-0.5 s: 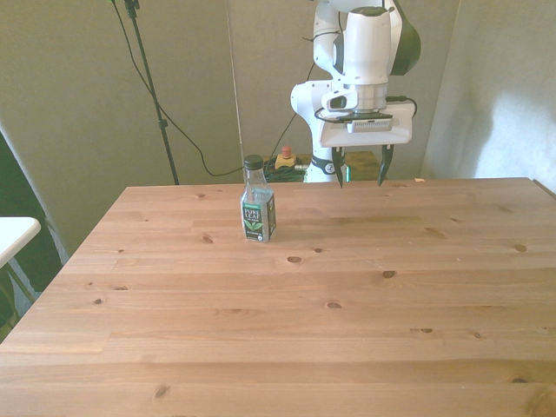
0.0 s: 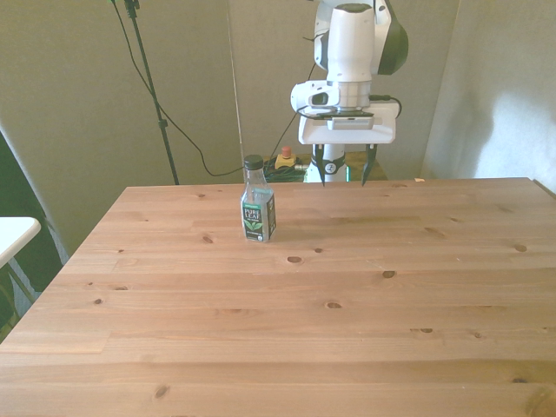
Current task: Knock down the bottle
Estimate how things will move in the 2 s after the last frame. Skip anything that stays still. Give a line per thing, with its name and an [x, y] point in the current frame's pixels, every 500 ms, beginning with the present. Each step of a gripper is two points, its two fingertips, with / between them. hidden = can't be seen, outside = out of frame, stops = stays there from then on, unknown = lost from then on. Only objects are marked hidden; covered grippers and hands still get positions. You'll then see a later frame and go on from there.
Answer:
robot gripper: [324, 186]/[362, 185] [288, 180]/[312, 182] [274, 173]/[285, 173] [263, 168]/[265, 168] [256, 168]/[259, 168]

